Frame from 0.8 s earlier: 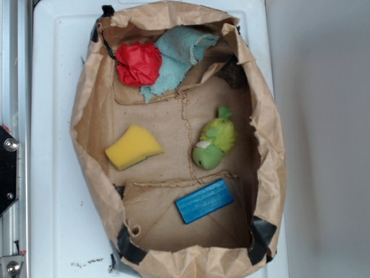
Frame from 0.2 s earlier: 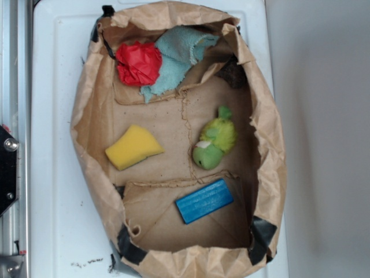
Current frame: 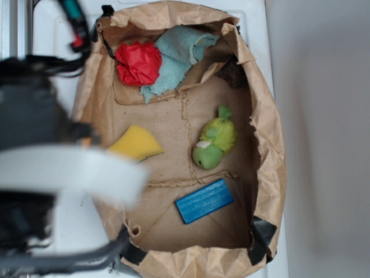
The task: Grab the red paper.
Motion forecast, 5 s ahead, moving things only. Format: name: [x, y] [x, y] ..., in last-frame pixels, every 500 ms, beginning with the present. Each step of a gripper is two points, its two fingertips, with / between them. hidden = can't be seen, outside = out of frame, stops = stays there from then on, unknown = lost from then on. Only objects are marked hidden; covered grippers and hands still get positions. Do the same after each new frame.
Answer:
robot's right gripper: [64, 116]/[55, 203] [168, 67]/[170, 134] [170, 41]/[179, 104] [172, 42]/[179, 105] [179, 66]/[170, 120] [193, 57]/[179, 107] [186, 46]/[171, 96] [167, 48]/[148, 97] [164, 35]/[146, 85] [170, 40]/[155, 87] [164, 54]/[153, 90]

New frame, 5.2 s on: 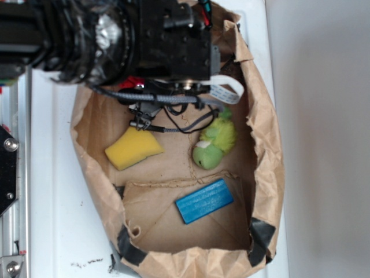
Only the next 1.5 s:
crumpled red paper: [137, 65] [137, 69] [134, 75] [127, 83]
robot's right gripper: [164, 55]/[153, 91] [173, 54]/[162, 95] [180, 60]/[172, 107] [182, 79]/[173, 130]

